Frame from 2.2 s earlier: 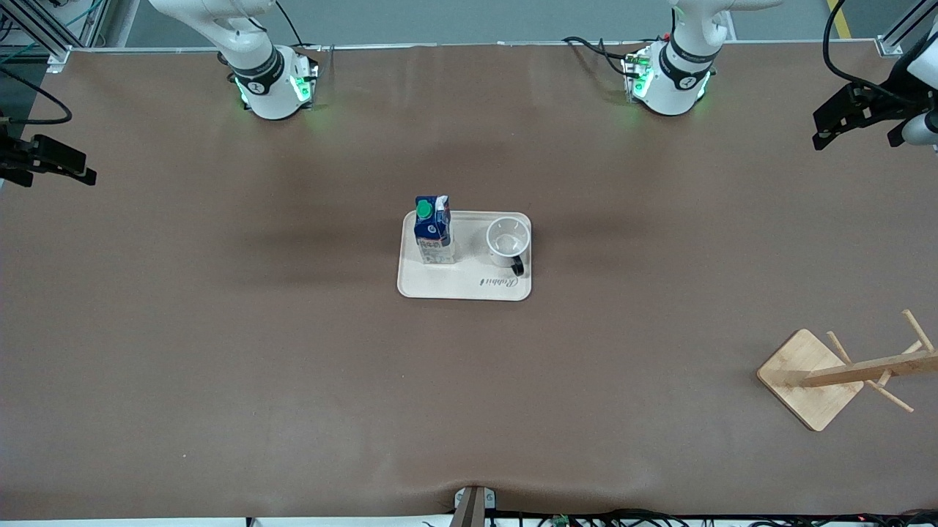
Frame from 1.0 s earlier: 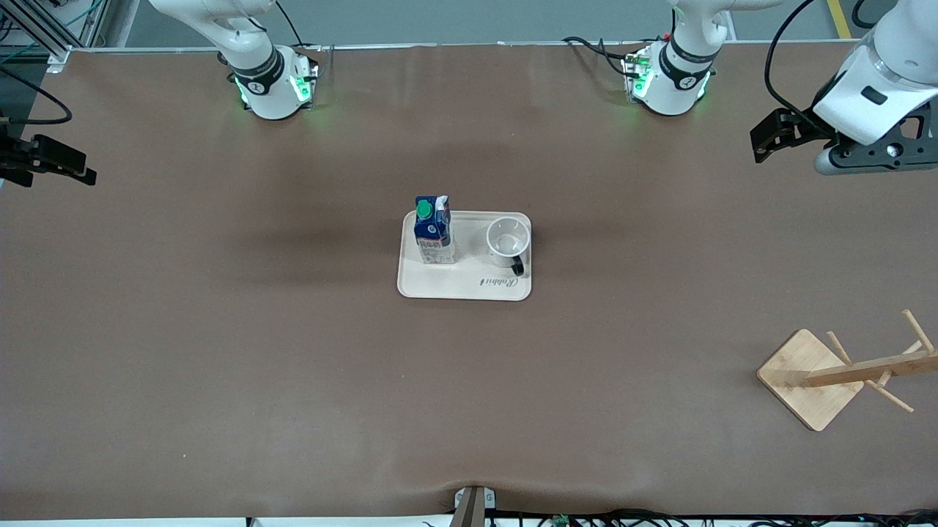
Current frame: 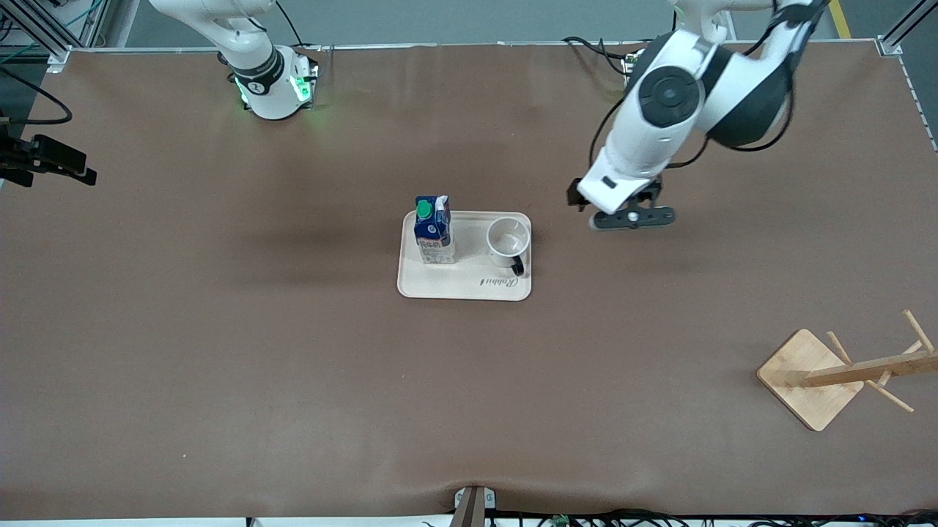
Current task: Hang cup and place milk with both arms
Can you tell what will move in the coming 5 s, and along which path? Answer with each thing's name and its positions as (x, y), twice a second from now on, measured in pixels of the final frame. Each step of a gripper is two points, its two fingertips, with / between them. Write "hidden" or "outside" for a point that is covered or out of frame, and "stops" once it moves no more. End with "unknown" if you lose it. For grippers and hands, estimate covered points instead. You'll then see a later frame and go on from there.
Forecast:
white smiley mug with black handle: (507, 243) (507, 243) (507, 243) (507, 243) (506, 246) (523, 256) (590, 263) (679, 260) (758, 253) (820, 248) (850, 255)
robot's left gripper: (580, 206)/(626, 204) (531, 217)/(568, 215) (517, 231)/(548, 225) (512, 235)/(533, 230) (520, 235)/(525, 234) (529, 250)/(532, 249) (607, 256)/(610, 255) (718, 253)/(721, 252) (795, 246)/(799, 246) (855, 248)/(859, 248) (879, 258)/(883, 260)
robot's right gripper: (34, 181)/(93, 179) (34, 181)/(93, 180) (58, 198)/(112, 195) (76, 211)/(127, 209) (86, 215)/(134, 213) (148, 233)/(190, 225) (240, 229)/(282, 221) (371, 212)/(417, 209) (398, 209)/(442, 207) (402, 210)/(445, 209) (409, 212)/(451, 210)

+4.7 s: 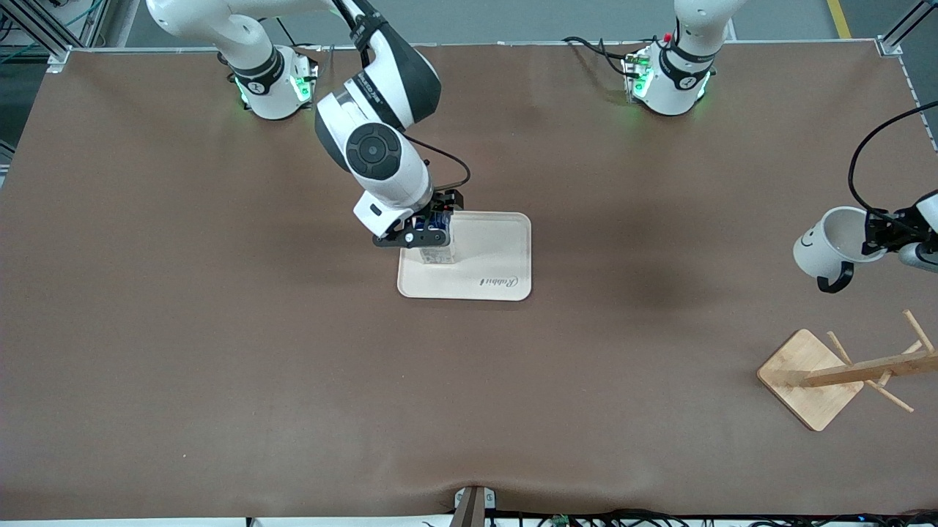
blue and white milk carton: (434, 230) (434, 230) (436, 233) (415, 240) (347, 251) (260, 260) (189, 262) (188, 258) (191, 255) stops
white smiley mug with black handle: (835, 247) (859, 259) (881, 275) (897, 285) (906, 293) (889, 324) stops
robot's left gripper: (866, 250)/(870, 251) (889, 267)/(892, 268) (914, 285)/(918, 287) (935, 294)/outside outside (929, 304)/outside (888, 280)/outside (869, 249)/(932, 249) (836, 227)/(902, 225) (808, 204)/(874, 202) (828, 196)/(896, 191)
robot's right gripper: (406, 211)/(449, 210) (411, 211)/(453, 209) (421, 215)/(445, 213) (406, 217)/(431, 217) (316, 230)/(342, 229) (221, 244)/(247, 248) (147, 251)/(170, 252) (151, 246)/(174, 246) (159, 244)/(182, 242) (156, 242)/(190, 240) (150, 241)/(192, 239)

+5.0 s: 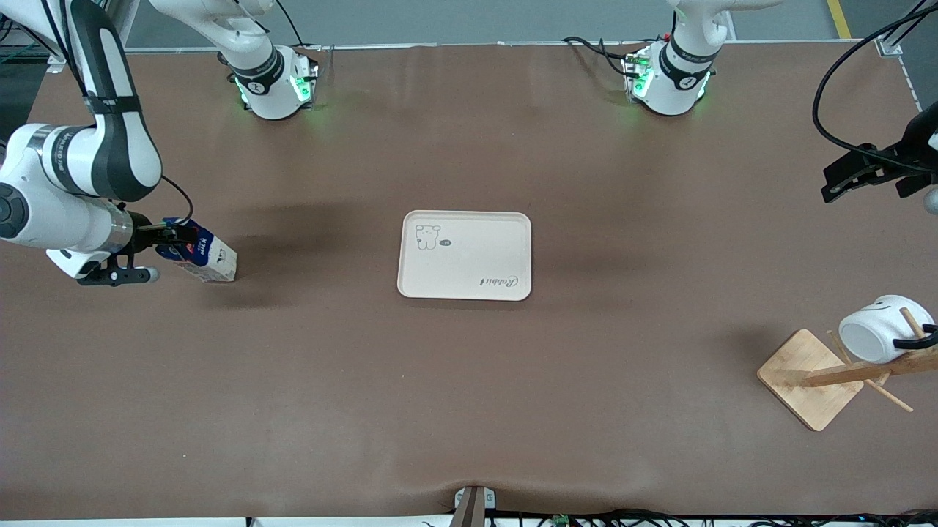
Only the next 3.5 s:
robot's left gripper: (827, 196)/(895, 191) (818, 182)/(886, 178) (813, 179)/(880, 174) (812, 179)/(879, 175) (813, 179)/(880, 174) (812, 178)/(878, 174) (807, 174)/(873, 170) (806, 174)/(871, 171)
robot's right gripper: (150, 241)/(192, 239) (150, 241)/(192, 239) (110, 242)/(157, 239) (52, 243)/(107, 239) (26, 201)/(86, 197) (26, 188)/(88, 186) (33, 176)/(92, 175) (25, 170)/(86, 169)

